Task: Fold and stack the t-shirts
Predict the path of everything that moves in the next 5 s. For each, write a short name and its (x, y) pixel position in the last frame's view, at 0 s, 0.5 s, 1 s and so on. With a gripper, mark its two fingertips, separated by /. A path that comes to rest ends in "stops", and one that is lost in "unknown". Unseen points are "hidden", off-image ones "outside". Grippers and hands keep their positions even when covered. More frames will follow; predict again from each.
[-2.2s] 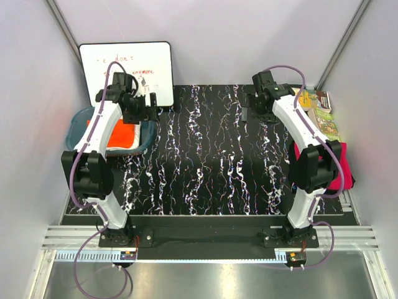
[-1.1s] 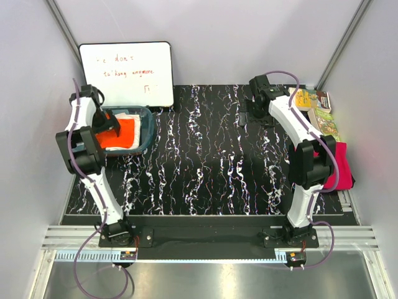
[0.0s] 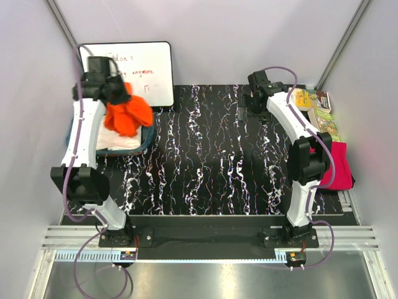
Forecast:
orange t-shirt: (126, 113) (191, 130) (217, 146) (217, 146) (217, 147) (216, 147) (223, 140) (224, 134) (216, 143) (215, 164) (214, 164)
robot's left gripper: (130, 98)/(130, 98) (203, 112)/(205, 112) (189, 127)/(206, 128) (192, 129)/(209, 129) (191, 132)/(208, 131) (192, 133)/(209, 131) (214, 136)/(216, 136) (201, 128)/(201, 128) (186, 167)/(188, 168) (181, 144)/(202, 146) (181, 146)/(194, 147)
robot's right gripper: (242, 122)/(262, 123) (258, 116)/(278, 122) (251, 118)/(270, 122) (236, 127)/(254, 131) (238, 140)/(251, 143) (246, 155)/(247, 155) (244, 135)/(244, 135) (254, 106)/(254, 106) (269, 146)/(269, 146) (264, 152)/(264, 152) (262, 152)/(262, 152)

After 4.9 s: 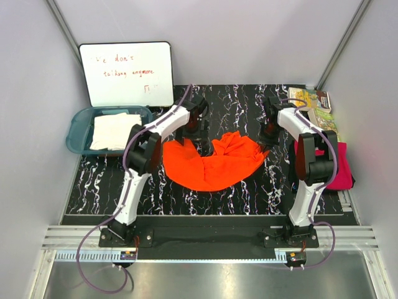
orange t-shirt: (214, 164) (213, 164) (217, 164) (219, 165) (218, 164) (223, 147) (215, 154) (206, 168) stops
robot's left gripper: (184, 144)/(202, 145) (183, 147)/(183, 147) (172, 142)/(172, 142) (164, 165)/(164, 165) (163, 173)/(164, 173) (168, 144)/(168, 144) (144, 189)/(166, 193) (163, 159)/(182, 161) (150, 155)/(169, 156) (158, 155)/(168, 157) (163, 157)/(163, 157)
robot's right gripper: (262, 152)/(262, 152) (258, 149)/(266, 150) (248, 130)/(265, 134) (231, 134)/(245, 138) (229, 135)/(229, 135) (254, 94)/(254, 94) (265, 134)/(265, 134) (262, 137)/(262, 137) stops

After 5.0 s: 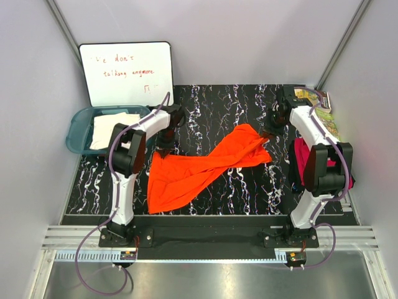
orange t-shirt: (205, 168) (207, 139) (216, 109) (223, 130) (219, 160) (209, 162) (208, 150) (209, 158) (209, 163) stops
robot's left gripper: (163, 157)/(163, 157) (161, 116)/(161, 116) (136, 81)/(136, 81) (119, 97)/(119, 97) (143, 93)/(143, 93) (159, 108)/(159, 108) (153, 107)/(153, 107) (149, 125)/(149, 125) (138, 138)/(158, 138) (140, 131)/(160, 131) (143, 131)/(163, 131)
robot's right gripper: (263, 137)/(263, 137) (269, 111)/(269, 111) (284, 74)/(284, 74) (325, 89)/(325, 89) (295, 87)/(295, 87) (262, 109)/(262, 109) (262, 94)/(262, 94) (262, 122)/(262, 122) (260, 144)/(260, 144) (253, 134)/(271, 142) (248, 146)/(248, 146)

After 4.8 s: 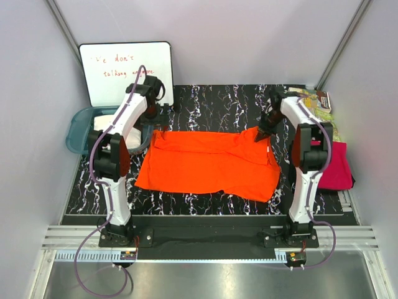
orange t-shirt: (209, 163) (209, 163) (208, 164) (207, 167) (207, 167) (212, 162) (219, 155) stops
robot's left gripper: (142, 131)/(163, 131) (143, 132)/(163, 132) (143, 133)/(163, 133) (142, 142)/(162, 143) (141, 143)/(162, 144) (142, 142)/(162, 143) (154, 133)/(175, 134) (166, 129)/(186, 131) (170, 134)/(190, 136) (170, 138)/(190, 140) (170, 140)/(189, 142)
robot's right gripper: (256, 141)/(256, 141) (245, 143)/(245, 143) (240, 145)/(240, 145) (238, 162)/(238, 162) (242, 155)/(242, 155) (241, 145)/(241, 145) (257, 135)/(257, 135) (258, 132)/(258, 132) (257, 132)/(257, 132) (253, 139)/(253, 139) (250, 143)/(250, 143)

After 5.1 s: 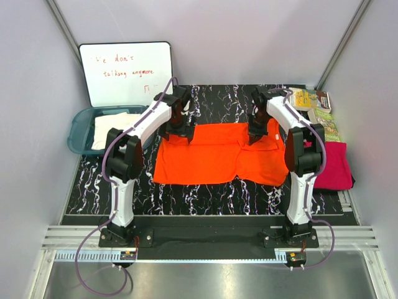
orange t-shirt: (221, 153) (221, 153) (221, 153) (221, 153) (221, 153) (220, 153) (220, 146) (219, 140) (219, 137) stops
robot's left gripper: (170, 140)/(189, 142) (170, 140)/(189, 142) (169, 141)/(189, 144) (169, 141)/(189, 144) (174, 139)/(187, 141) (182, 139)/(182, 139) (172, 131)/(173, 131) (163, 122)/(184, 120) (164, 149)/(184, 148) (161, 162)/(181, 161) (159, 160)/(180, 159)
robot's right gripper: (250, 144)/(250, 144) (254, 146)/(254, 146) (248, 144)/(248, 144) (255, 156)/(255, 156) (257, 151)/(257, 151) (252, 142)/(252, 142) (246, 127)/(246, 127) (262, 119)/(268, 121) (271, 149)/(271, 149) (268, 153)/(268, 153) (272, 153)/(272, 153)

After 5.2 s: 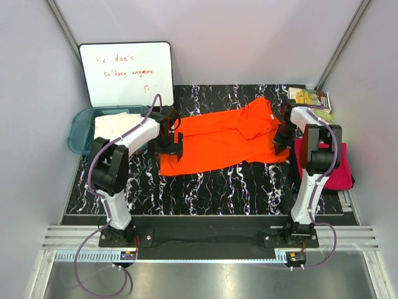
orange t-shirt: (224, 138) (226, 138) (227, 138) (229, 137) (230, 136) (231, 132) (231, 130) (231, 129) (230, 127) stops
robot's left gripper: (158, 160)/(178, 160) (158, 170)/(177, 170) (159, 178)/(178, 178) (172, 172)/(172, 172) (179, 150)/(179, 150) (170, 138)/(170, 138) (170, 127)/(170, 127) stops
robot's right gripper: (277, 154)/(277, 154) (280, 154)/(280, 154) (279, 141)/(280, 142) (276, 154)/(283, 158) (272, 166)/(281, 172) (272, 169)/(280, 175) (270, 165)/(285, 175) (274, 159)/(276, 160) (276, 138)/(276, 138) (264, 119)/(278, 128) (267, 125)/(280, 134)

